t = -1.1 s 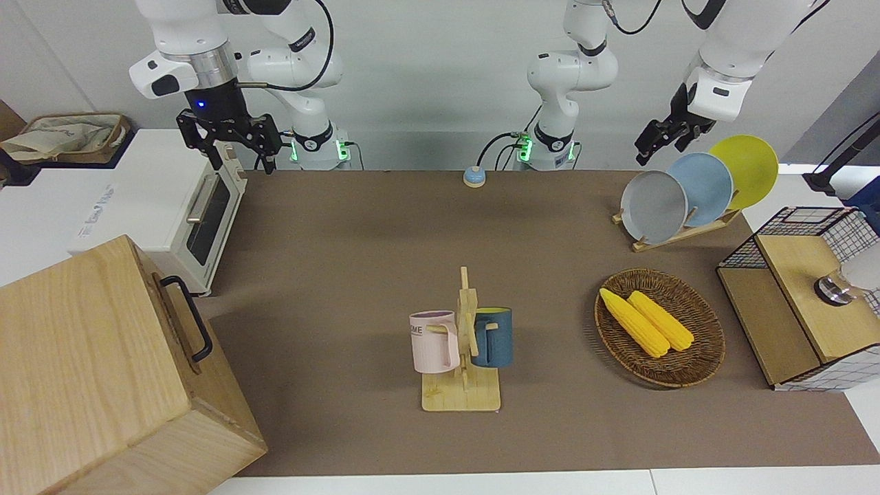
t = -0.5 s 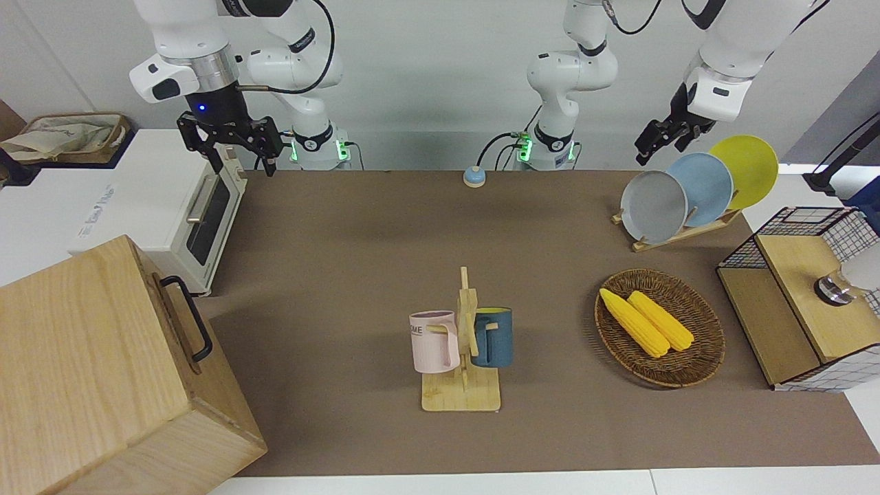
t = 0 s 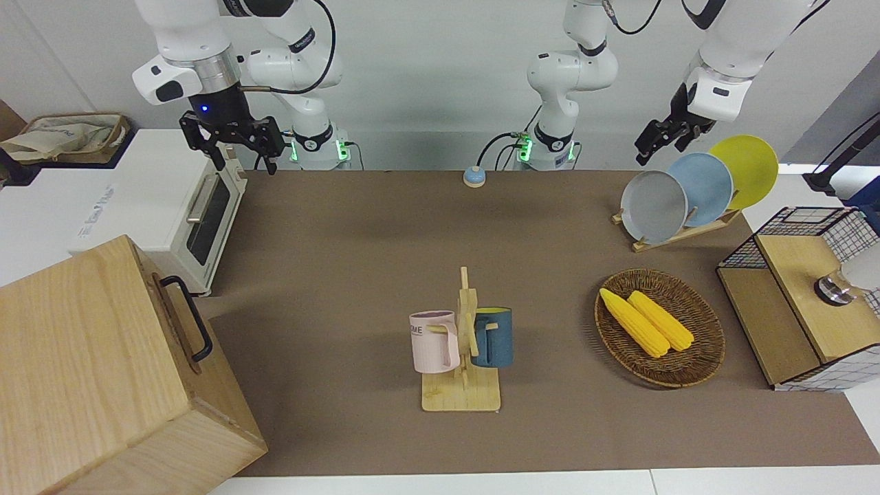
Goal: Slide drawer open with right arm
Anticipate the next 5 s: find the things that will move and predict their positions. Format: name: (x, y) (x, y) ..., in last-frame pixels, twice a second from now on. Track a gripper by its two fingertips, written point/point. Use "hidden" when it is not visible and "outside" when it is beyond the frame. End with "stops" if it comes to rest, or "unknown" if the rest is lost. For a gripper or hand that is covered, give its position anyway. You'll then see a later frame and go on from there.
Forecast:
wooden drawer with black handle: (110, 371) (110, 371) (110, 371) (110, 371) (110, 371) (110, 371) (110, 371) (110, 371) (113, 370) (135, 358) (157, 347)
left gripper: (221, 170)/(272, 175) (227, 183)/(275, 192) (233, 195)/(278, 210) (237, 210)/(279, 227) (237, 228)/(274, 245) (221, 250)/(253, 267) (202, 273)/(230, 291) (174, 300)/(199, 317) (179, 301)/(196, 312) (204, 291)/(218, 301) (229, 281)/(241, 289)

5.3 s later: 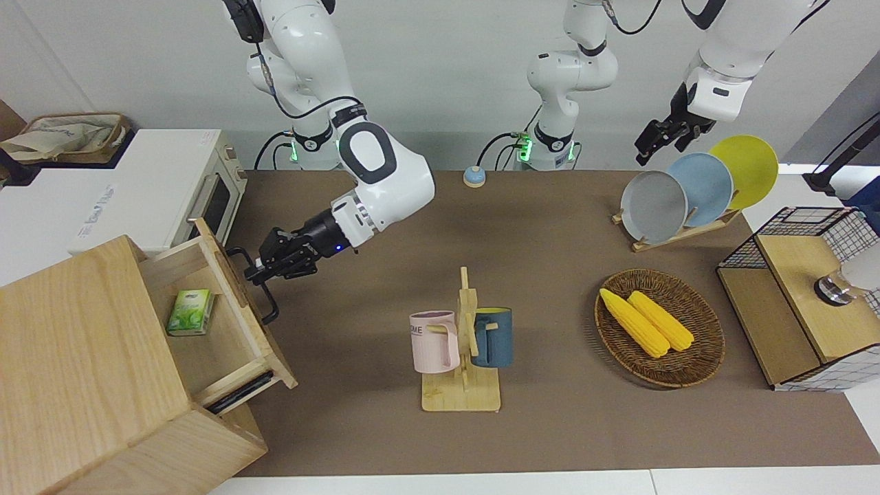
wooden drawer with black handle: (172, 340) (198, 324) (222, 311) (241, 301) (254, 294) stops
small green packet: (190, 312) (218, 297) (243, 283) (262, 273) (276, 266) stops
left gripper: (246, 274)/(256, 282) (274, 259)/(282, 267) (297, 245)/(306, 254) (315, 233)/(324, 243) (324, 222)/(339, 235) (313, 212)/(349, 232) (345, 196)/(372, 219) (354, 190)/(384, 211) (321, 166)/(372, 178) (277, 160)/(327, 170) (231, 158)/(278, 166)

